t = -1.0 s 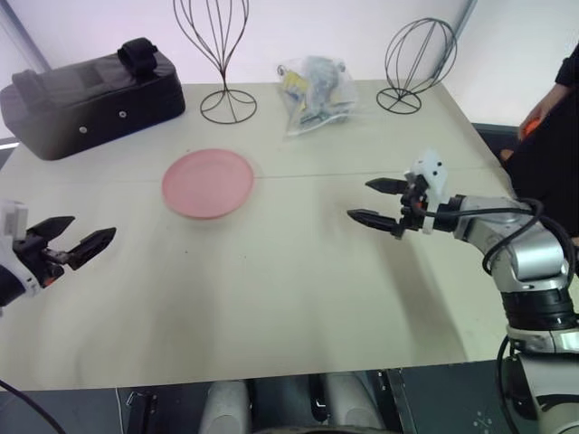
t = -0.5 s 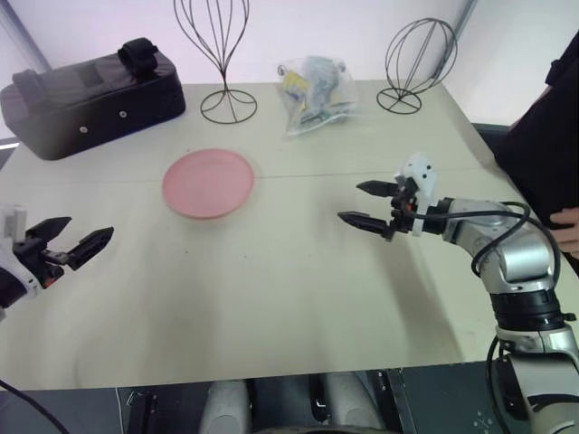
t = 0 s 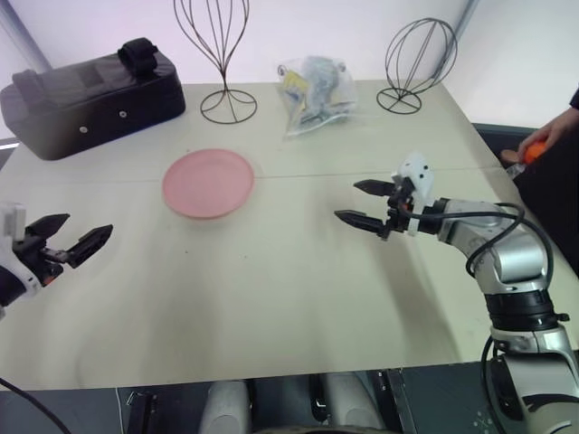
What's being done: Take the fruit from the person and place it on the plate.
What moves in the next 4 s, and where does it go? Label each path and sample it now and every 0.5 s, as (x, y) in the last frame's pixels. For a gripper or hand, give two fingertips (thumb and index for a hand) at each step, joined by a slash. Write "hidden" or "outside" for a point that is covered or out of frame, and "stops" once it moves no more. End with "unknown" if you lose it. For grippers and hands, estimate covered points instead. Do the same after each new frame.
orange fruit: (537, 152) (540, 139) (338, 103) (218, 89) (218, 90) (206, 91) (198, 110) (199, 148) (200, 185)
left gripper: (70, 214)/(113, 225) (70, 214)/(113, 225) (68, 205)/(111, 217) (72, 194)/(116, 206) (120, 149)/(160, 164) (174, 90)/(212, 105) (189, 95)/(229, 108) (190, 121)/(227, 133) (191, 146)/(226, 159)
right gripper: (353, 184)/(334, 212) (353, 182)/(334, 210) (355, 183)/(335, 210) (356, 173)/(336, 198) (351, 143)/(332, 167) (345, 149)/(325, 174) (345, 154)/(325, 178) (345, 157)/(324, 180) (345, 160)/(324, 182)
human hand on the left: (520, 160)/(531, 157) (522, 137)/(546, 138) (328, 86)/(348, 111) (214, 63)/(232, 101) (212, 63)/(231, 103) (199, 63)/(220, 100) (240, 81)/(261, 110) (367, 118)/(382, 135) (495, 154)/(502, 160)

